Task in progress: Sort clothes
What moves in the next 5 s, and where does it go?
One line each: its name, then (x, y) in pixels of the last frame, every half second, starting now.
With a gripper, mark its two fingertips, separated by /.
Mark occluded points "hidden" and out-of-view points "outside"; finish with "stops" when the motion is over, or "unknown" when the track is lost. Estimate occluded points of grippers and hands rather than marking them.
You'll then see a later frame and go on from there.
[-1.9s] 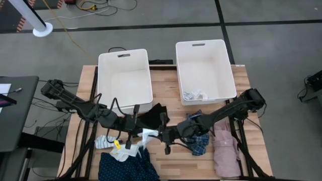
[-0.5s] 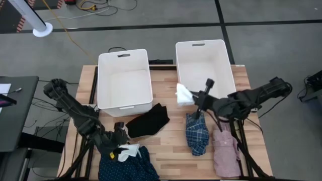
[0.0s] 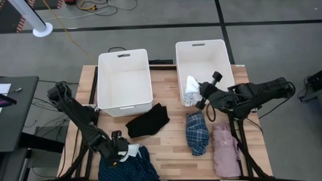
white sock: (192, 89) (194, 90) (196, 91) (199, 92) (202, 95) stops
white sock: (125, 152) (127, 151) (128, 151) (130, 150) (134, 151) (139, 150) (147, 143) (154, 139) stops
robot's left gripper: (125, 148)/(124, 156) (124, 145)/(124, 153) (125, 148)/(125, 149) (127, 147)/(127, 147) (131, 148)/(131, 149) (136, 147)/(136, 147) (143, 140)/(143, 140) (150, 135)/(150, 135) (154, 134)/(154, 134) stops
robot's right gripper: (195, 84)/(195, 84) (200, 83)/(200, 83) (201, 85)/(202, 85) (205, 84)/(206, 83) (204, 86)/(206, 84) (200, 89)/(205, 82) (188, 105)/(190, 95) (172, 127)/(172, 116) (159, 139)/(158, 128) (154, 137)/(154, 129) (155, 133)/(155, 132)

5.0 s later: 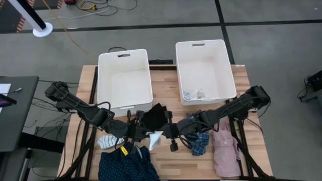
white sock: (154, 139) (168, 121) (183, 102) (192, 94) (198, 92) (201, 91) (203, 90) (201, 85) (199, 83) stops
robot's left gripper: (154, 133)/(154, 136) (147, 131)/(146, 139) (138, 136)/(137, 144) (132, 140)/(131, 149) (125, 139)/(125, 147) (121, 138)/(121, 146) (120, 139)/(119, 147) (120, 139)/(120, 147) (121, 138)/(122, 145) stops
robot's right gripper: (155, 133)/(155, 132) (166, 117)/(166, 117) (185, 94)/(185, 94) (193, 89)/(193, 89) (200, 86)/(200, 86) (205, 86)/(205, 86) (207, 81)/(207, 81) (206, 79)/(206, 78) (203, 79)/(205, 77) (199, 79)/(205, 73) (196, 99)/(198, 90)

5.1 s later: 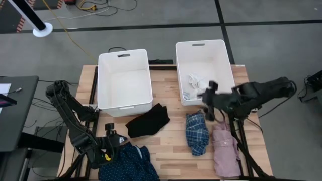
blue plaid shorts: (197, 133) (197, 133) (197, 133) (197, 132) (196, 131) (193, 131) (184, 136) (168, 141) (164, 141) (164, 146) (163, 144)
robot's left gripper: (124, 137)/(124, 145) (125, 136)/(125, 144) (126, 134)/(126, 142) (127, 132)/(128, 140) (128, 132)/(129, 140) (129, 131)/(129, 139) (135, 133)/(135, 141) (147, 132)/(147, 142) (157, 132)/(157, 147) (163, 138)/(162, 151) (163, 144)/(163, 146)
robot's right gripper: (196, 107)/(197, 97) (198, 136)/(197, 126) (202, 144)/(198, 136) (203, 141)/(197, 136) (199, 139)/(194, 133) (195, 136)/(195, 135) (186, 139)/(186, 139) (176, 143)/(176, 143) (169, 142)/(169, 142) (162, 145)/(162, 144) (162, 145)/(162, 143)

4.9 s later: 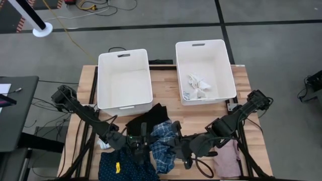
blue plaid shorts: (164, 146) (161, 137) (151, 122) (140, 107) (128, 92) (129, 93) (133, 97) stops
robot's left gripper: (163, 144)/(163, 146) (159, 137)/(159, 138) (149, 123)/(149, 124) (122, 88)/(123, 90) (120, 84)/(121, 86) (129, 90)/(129, 92) (132, 96)/(133, 98) (131, 90)/(133, 96) (128, 90)/(130, 97) (132, 89)/(133, 97) (128, 111)/(127, 121)
robot's right gripper: (162, 145)/(162, 144) (166, 144)/(164, 135) (175, 142)/(174, 129) (182, 149)/(180, 136) (183, 149)/(181, 137) (184, 150)/(182, 138) (187, 152)/(185, 140) (187, 152)/(185, 139) (186, 151)/(185, 139) (186, 150)/(184, 137) (183, 149)/(181, 137)

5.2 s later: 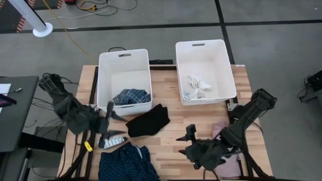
black garment: (149, 122) (149, 122) (149, 122) (148, 122) (148, 122) (146, 123) (146, 125) (147, 131) (148, 133) (150, 129) (150, 129)
robot's left gripper: (130, 122)/(127, 132) (128, 136)/(125, 145) (127, 140)/(124, 149) (127, 140)/(124, 149) (127, 140)/(124, 149) (127, 140)/(124, 149) (127, 140)/(124, 149) (127, 140)/(125, 149) (129, 135)/(127, 144) (132, 133)/(132, 146) (143, 126)/(142, 144)
robot's right gripper: (179, 150)/(176, 139) (166, 145)/(164, 134) (158, 145)/(155, 135) (147, 136)/(146, 127) (147, 133)/(146, 124) (146, 131)/(146, 126) (147, 132)/(147, 132) (147, 138)/(147, 138) (151, 135)/(151, 134) (155, 129)/(155, 129) (155, 128)/(155, 128)

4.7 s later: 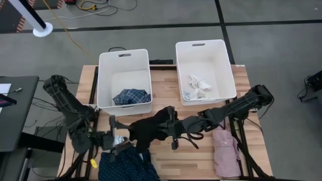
black garment: (150, 129) (149, 129) (150, 124) (151, 120) (152, 115) (138, 82) (133, 72) (129, 81) (131, 88) stops
robot's left gripper: (135, 128)/(135, 144) (146, 121)/(146, 138) (151, 117)/(151, 132) (151, 125)/(151, 127) (144, 114)/(144, 115) (131, 88)/(132, 89) (129, 72)/(130, 74) (125, 77)/(126, 79) (130, 81)/(132, 85) (133, 84)/(136, 91) (134, 84)/(136, 92)
robot's right gripper: (155, 129)/(155, 128) (155, 128)/(155, 128) (156, 130)/(156, 129) (157, 132)/(157, 130) (163, 138)/(162, 130) (170, 146)/(169, 135) (177, 154)/(175, 143) stops

